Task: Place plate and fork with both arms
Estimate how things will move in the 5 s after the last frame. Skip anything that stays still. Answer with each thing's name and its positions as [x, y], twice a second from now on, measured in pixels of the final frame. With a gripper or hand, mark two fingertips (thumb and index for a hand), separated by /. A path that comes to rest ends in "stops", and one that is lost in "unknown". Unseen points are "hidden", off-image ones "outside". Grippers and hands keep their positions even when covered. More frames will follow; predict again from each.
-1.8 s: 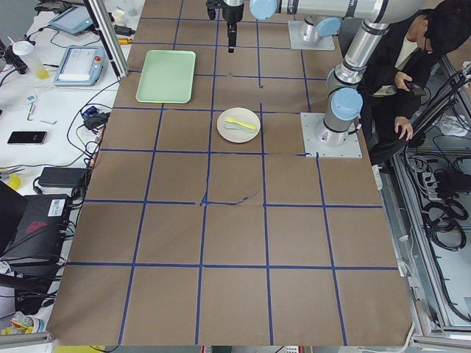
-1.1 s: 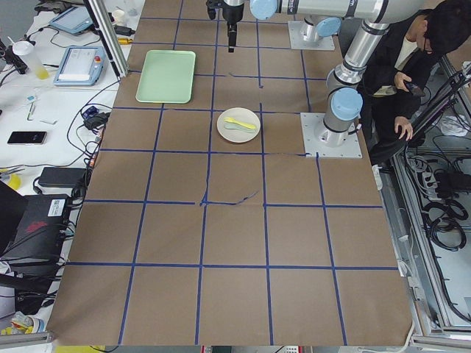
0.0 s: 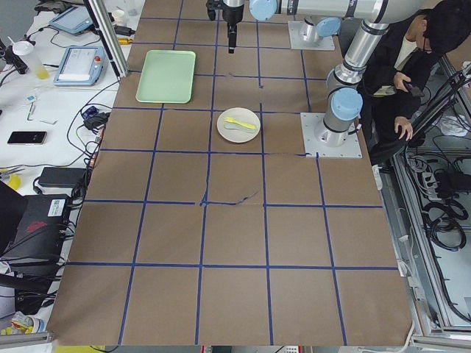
white round plate: [238, 125] [238, 125] [238, 125] [238, 125] [238, 125] [237, 126] [231, 122] [209, 107] [187, 91] [169, 78] [166, 75]
robot's left gripper: [231, 54]/[230, 39] [231, 55]/[230, 41] [228, 80]/[227, 65] [230, 129]/[229, 112] [236, 145]/[235, 130] [237, 147]/[237, 138] [234, 144]/[234, 142] [216, 126]/[216, 125] [191, 104]/[191, 103] [173, 93]/[173, 92] [168, 90]/[168, 89]

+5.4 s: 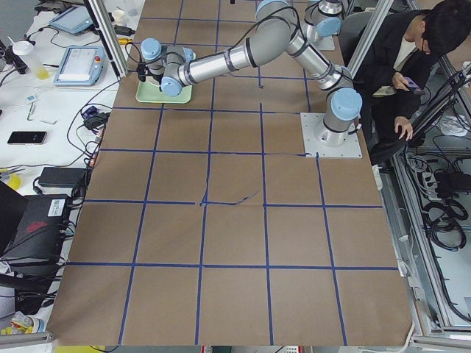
robot's left gripper: [166, 88]/[166, 87] [166, 87]/[166, 84] [175, 90]/[175, 76] [201, 76]/[200, 61] [221, 63]/[220, 48] [227, 63]/[225, 48] stops
robot's right gripper: [233, 4]/outside [233, 5]/outside [233, 5]/outside [233, 5]/outside [231, 6]/outside [213, 17]/[214, 7] [185, 37]/[188, 27] [174, 60]/[177, 49] [172, 68]/[175, 60] [172, 72]/[175, 65] [173, 73]/[175, 66]

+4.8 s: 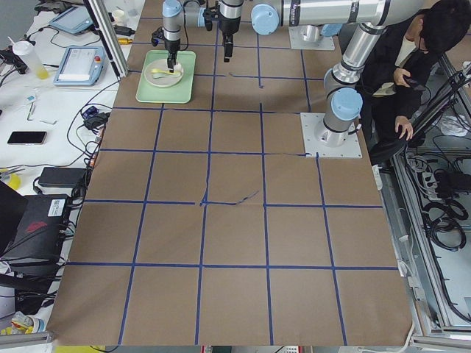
yellow plastic fork: [166, 72] [166, 72] [166, 72] [166, 72] [166, 72] [166, 72] [166, 72] [166, 71] [166, 70] [166, 64] [168, 57]
human hand on the right: [396, 132]/[400, 138] [396, 132]/[400, 138] [396, 132]/[400, 138] [396, 131]/[400, 138] [396, 131]/[400, 138] [396, 131]/[400, 138] [396, 131]/[400, 138] [395, 131]/[399, 138] [395, 131]/[399, 138] [403, 125]/[407, 131] [415, 117]/[417, 122]
robot's right gripper: [173, 73]/[175, 66] [173, 74]/[175, 67] [173, 75]/[175, 68] [173, 75]/[175, 68] [173, 75]/[175, 67] [172, 74]/[174, 67] [172, 74]/[174, 67] [173, 75]/[175, 69] [174, 74]/[175, 71] [173, 67]/[174, 64] [173, 51]/[173, 49]

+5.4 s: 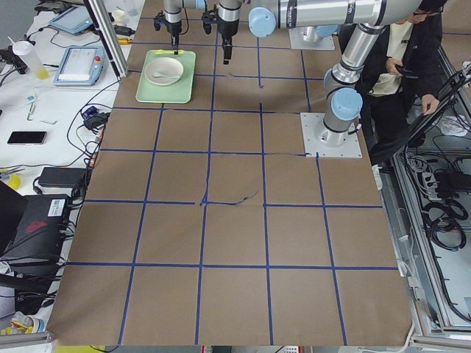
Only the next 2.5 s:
human hand on the left: [403, 64]/[402, 76] [409, 56]/[411, 66] [418, 60]/[421, 71] [427, 65]/[432, 77] [436, 70]/[442, 82] [442, 72]/[448, 84]
robot's right gripper: [177, 55]/[177, 52] [181, 59]/[182, 53] [191, 31]/[192, 20] outside outside outside

